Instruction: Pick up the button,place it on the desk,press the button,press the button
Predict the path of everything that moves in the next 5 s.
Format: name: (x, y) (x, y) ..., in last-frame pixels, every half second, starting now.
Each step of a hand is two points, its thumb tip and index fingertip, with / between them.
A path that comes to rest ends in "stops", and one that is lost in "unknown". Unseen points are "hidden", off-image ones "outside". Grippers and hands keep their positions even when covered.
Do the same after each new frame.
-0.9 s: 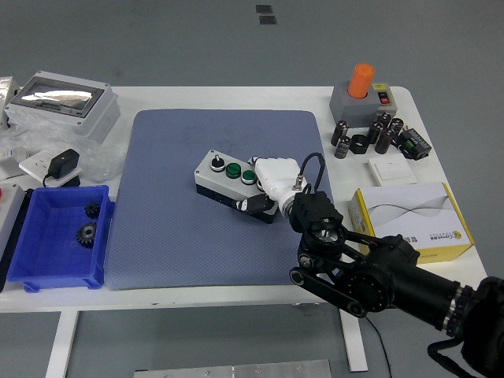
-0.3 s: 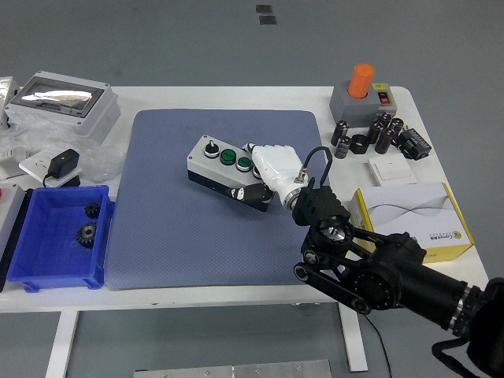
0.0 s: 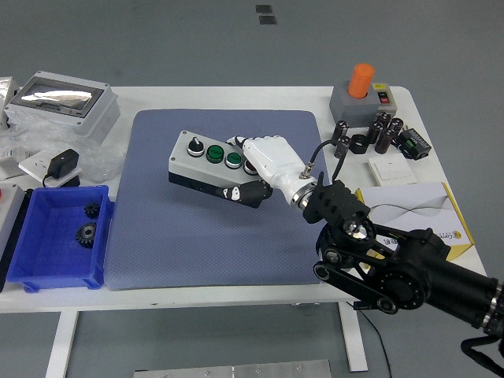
grey push-button control box: (217, 168) (198, 210) (200, 221) (203, 224) (207, 223) (212, 223) stops
white five-fingered robot hand: (217, 192)/(228, 143) (204, 234)/(202, 183) (205, 243)/(200, 193) (209, 245)/(203, 197) (211, 244)/(206, 197) (217, 243)/(209, 195) (220, 243)/(205, 181) (255, 196)/(244, 122) (234, 210)/(235, 169) (224, 216)/(231, 200) (235, 215)/(238, 208)

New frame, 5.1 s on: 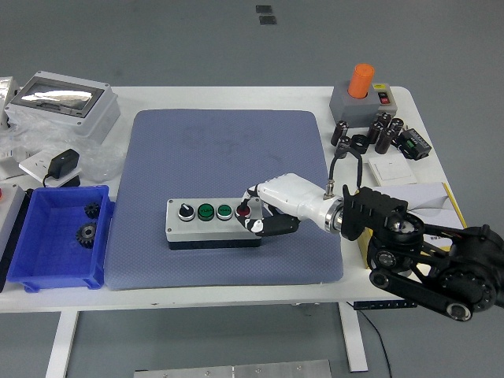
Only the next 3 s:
white five-fingered robot hand: (238, 217)/(240, 209) (232, 180)/(232, 176) (286, 109)/(274, 105) (366, 114)/(351, 100) (372, 119)/(359, 103) (352, 131)/(342, 113) (340, 135)/(332, 118)

